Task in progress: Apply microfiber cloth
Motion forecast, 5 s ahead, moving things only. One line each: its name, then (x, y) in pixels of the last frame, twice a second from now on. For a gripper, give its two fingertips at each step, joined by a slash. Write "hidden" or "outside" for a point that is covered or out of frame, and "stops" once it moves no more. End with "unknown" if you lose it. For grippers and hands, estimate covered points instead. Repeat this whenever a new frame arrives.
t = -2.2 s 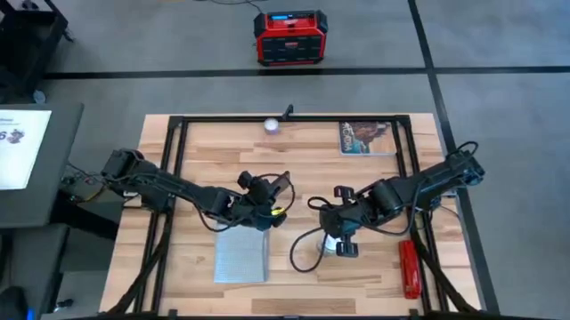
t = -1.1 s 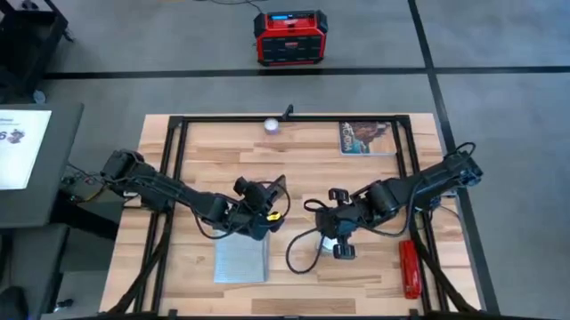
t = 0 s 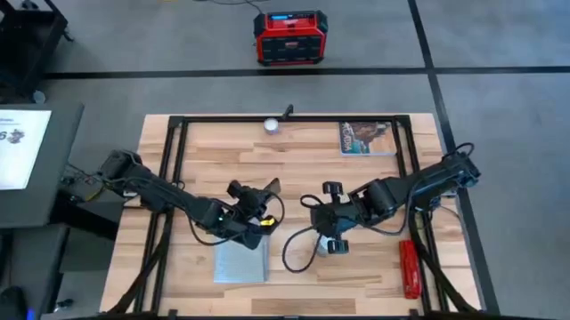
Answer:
black smartphone: (268, 193) (240, 187) (226, 191) (229, 186) (231, 180) (232, 177) (231, 177) stops
light blue microfiber cloth: (241, 252) (241, 252) (241, 252) (241, 252) (241, 252) (240, 253) (239, 253) (237, 253) (240, 243) (247, 218) (248, 199)
left gripper: (267, 192)/(271, 196) (239, 186)/(242, 189) (225, 189)/(229, 193) (229, 184)/(232, 188) (233, 179)/(236, 183) (235, 176)/(236, 180) stops
right gripper: (318, 226)/(330, 228) (303, 222)/(316, 225) (269, 229)/(281, 230) (262, 233)/(275, 233) (256, 236)/(269, 235) (254, 238)/(265, 237) (256, 238)/(263, 239) (257, 239)/(261, 240) (258, 228)/(262, 229) (259, 206)/(263, 207) (257, 190)/(261, 191)

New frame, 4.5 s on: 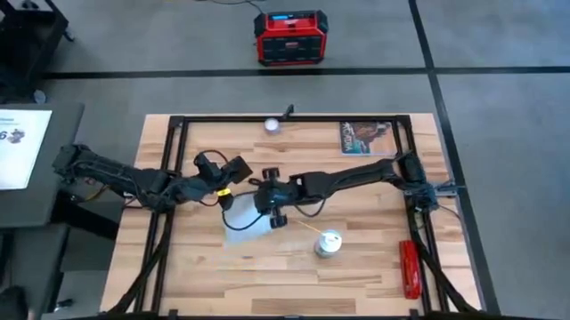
light blue microfiber cloth: (247, 218) (248, 199) (248, 191) (248, 190) (248, 189) (249, 188) (250, 187) (251, 187) (252, 188) (253, 189) (267, 179)
right gripper: (259, 206)/(263, 207) (257, 190)/(261, 191) (255, 183)/(258, 183) (251, 180)/(255, 181) (248, 178)/(252, 179) (249, 178)/(253, 179) (254, 179)/(257, 180) (253, 179)/(257, 179) (251, 177)/(255, 178) (249, 176)/(253, 177) (263, 170)/(266, 171)

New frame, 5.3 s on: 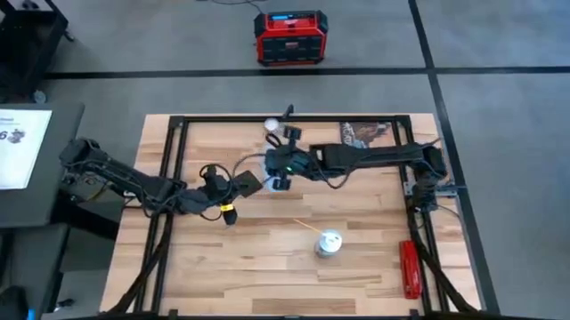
light blue microfiber cloth: (275, 172) (317, 176) (321, 184) (319, 186) (325, 176) (332, 187) stops
spray can with yellow straw: (328, 244) (328, 244) (328, 244) (328, 244) (328, 244) (328, 244) (328, 244) (324, 244) (313, 244) (306, 244) (302, 243)
right gripper: (271, 166)/(274, 167) (325, 166)/(328, 169) (335, 175)/(338, 178) (327, 179)/(330, 181) (334, 168)/(337, 172) (328, 173)/(336, 178) (344, 210)/(351, 211) (341, 238)/(345, 238) (324, 246)/(327, 247) (319, 246)/(321, 248) (314, 247)/(316, 249)

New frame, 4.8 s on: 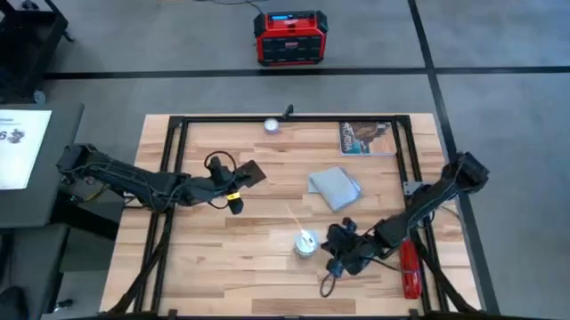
black smartphone: (247, 175) (247, 176) (248, 180) (246, 167) (244, 155) (259, 161) (276, 174) (281, 177) stops
spray can with yellow straw: (305, 244) (296, 243) (289, 242) stops
left gripper: (249, 175)/(251, 179) (249, 176)/(251, 180) (252, 180)/(253, 183) (247, 165)/(248, 169) (242, 150)/(242, 155) (258, 158)/(258, 162) (275, 171)/(275, 174) (280, 174)/(279, 178) stops
right gripper: (321, 245)/(322, 247) (304, 249)/(306, 251) (300, 236)/(303, 238) (298, 205)/(300, 207) (295, 173)/(296, 175) (295, 167)/(296, 170) (293, 176)/(294, 182) (290, 176)/(293, 183) (287, 175)/(289, 182) (280, 176)/(283, 183) (284, 168)/(287, 175)

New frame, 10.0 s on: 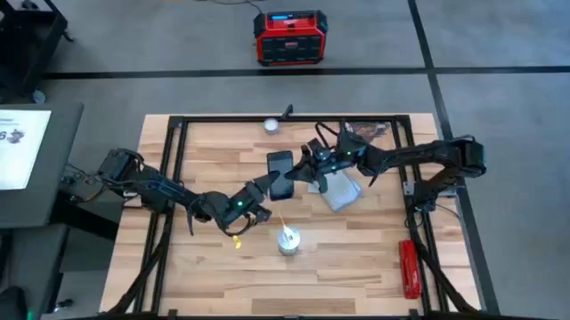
black smartphone: (281, 175) (291, 165) (312, 163) (336, 172) (322, 188) (316, 185) stops
left gripper: (280, 171)/(278, 180) (265, 158)/(269, 163) (252, 172)/(259, 178) (249, 200)/(252, 203) (257, 223)/(258, 226) (272, 228)/(272, 230) (282, 236)/(281, 237) (286, 238)/(285, 240) (283, 234)/(281, 236) (285, 228)/(284, 231) (288, 222)/(286, 225)
right gripper: (284, 175)/(286, 178) (293, 164)/(295, 167) (313, 162)/(314, 164) (338, 174)/(338, 177) (325, 190)/(326, 193) (319, 187)/(320, 189) stops

